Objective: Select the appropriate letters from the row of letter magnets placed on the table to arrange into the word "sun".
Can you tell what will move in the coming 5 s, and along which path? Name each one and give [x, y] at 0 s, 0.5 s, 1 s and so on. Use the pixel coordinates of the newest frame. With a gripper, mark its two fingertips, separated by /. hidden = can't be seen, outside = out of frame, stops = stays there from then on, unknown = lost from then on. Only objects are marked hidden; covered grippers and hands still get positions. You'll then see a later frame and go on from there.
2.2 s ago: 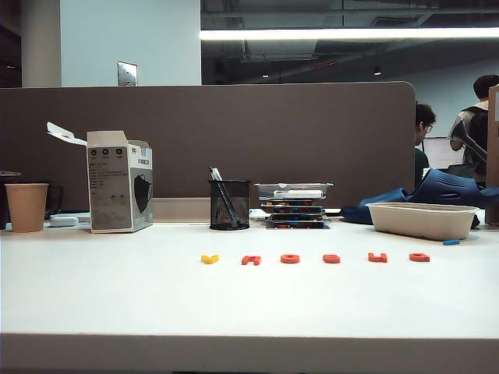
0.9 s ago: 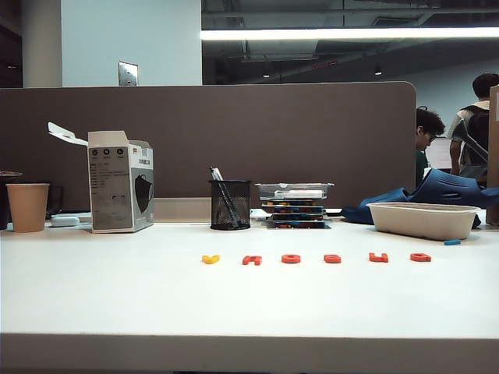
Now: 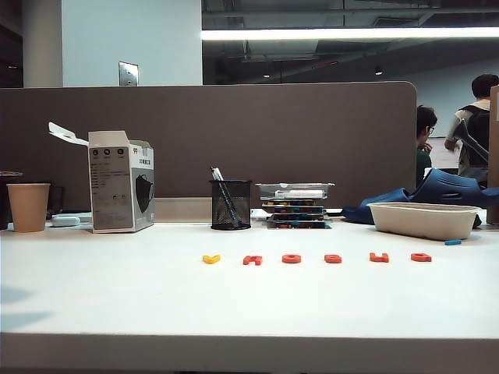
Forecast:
robot's right gripper: outside outside outside outside outside [346, 105]/[381, 116] [315, 218]/[349, 220] [312, 254]/[346, 256] [319, 255]/[347, 256] [316, 258]/[344, 259] [322, 260]/[336, 260]

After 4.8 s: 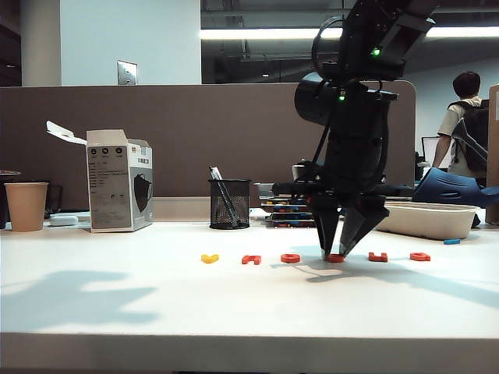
red letter s magnet: [335, 258] [333, 258] [330, 258] [301, 216] [258, 221] [231, 271] [228, 281] stops
robot's right gripper: [323, 259]/[339, 259] [322, 260]/[336, 260] [319, 256]/[334, 257] [301, 209]/[315, 210] [248, 218]/[264, 220] [218, 276]/[237, 277] [208, 277]/[241, 278] [203, 273]/[245, 275] [225, 222]/[261, 224] [336, 215]/[369, 215] [357, 244]/[391, 242]

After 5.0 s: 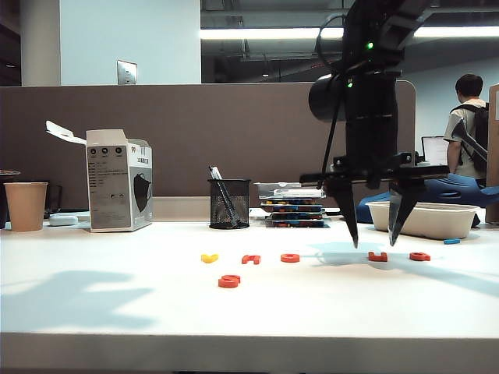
red letter u magnet: [378, 257] [378, 257] [378, 257] [378, 257] [377, 257] [375, 256] [369, 228] [338, 228] [300, 251] [287, 283] [276, 283]
robot's right gripper: [357, 244]/[391, 242] [366, 248]/[400, 248] [359, 255]/[393, 256] [362, 256]/[392, 258] [367, 256]/[382, 256] [366, 255]/[383, 256] [359, 226]/[376, 228] [324, 211]/[342, 212] [294, 249]/[314, 249] [276, 279]/[296, 278] [264, 278]/[303, 278]

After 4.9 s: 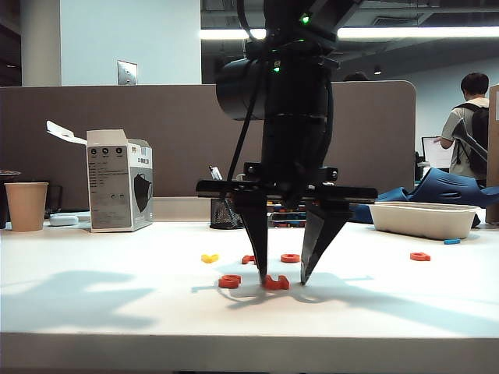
red letter n magnet: [251, 259] [251, 259] [251, 259] [251, 259] [251, 259] [251, 259] [253, 260] [253, 260] [255, 260] [255, 259] [277, 234]
robot's right gripper: [264, 278]/[303, 278] [262, 269]/[301, 270] [255, 218]/[288, 222] [245, 218]/[275, 224] [234, 233]/[261, 240] [230, 246]/[256, 252] [240, 254]/[265, 258] [240, 262]/[264, 263] [246, 264]/[262, 264] [247, 258]/[263, 258] [256, 225]/[271, 224]

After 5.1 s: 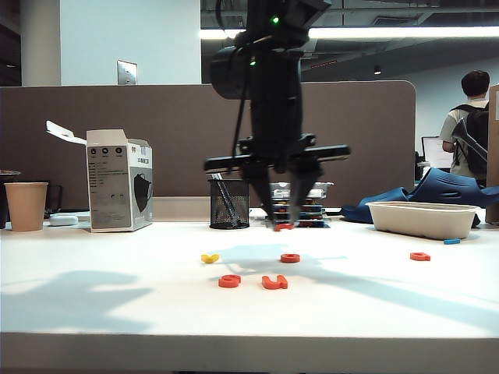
red letter n magnet: [284, 227] [321, 260] [321, 260] [321, 260] [321, 260] [321, 260] [321, 260] [322, 260] [324, 260] stops
robot's right gripper: [277, 225]/[293, 223] [302, 198]/[321, 193] [300, 218]/[324, 214] [324, 240]/[344, 241] [311, 236]/[328, 234] [318, 260]/[335, 257] [310, 254]/[327, 250] [311, 262]/[327, 257] [320, 263]/[330, 259] stops

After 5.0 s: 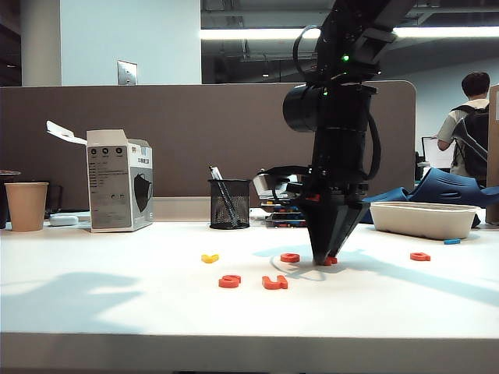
red letter n magnet: [327, 260] [336, 256] [341, 226] [372, 243] [343, 255] [341, 278] [336, 280] [335, 281] stops
robot's right gripper: [321, 262]/[330, 260] [326, 259]/[337, 257] [330, 220]/[344, 219] [359, 240]/[378, 241] [331, 251]/[351, 251] [329, 273]/[349, 274] [325, 274]/[345, 276] [317, 273]/[347, 276] [294, 235]/[323, 238] [366, 122]/[367, 121] outside

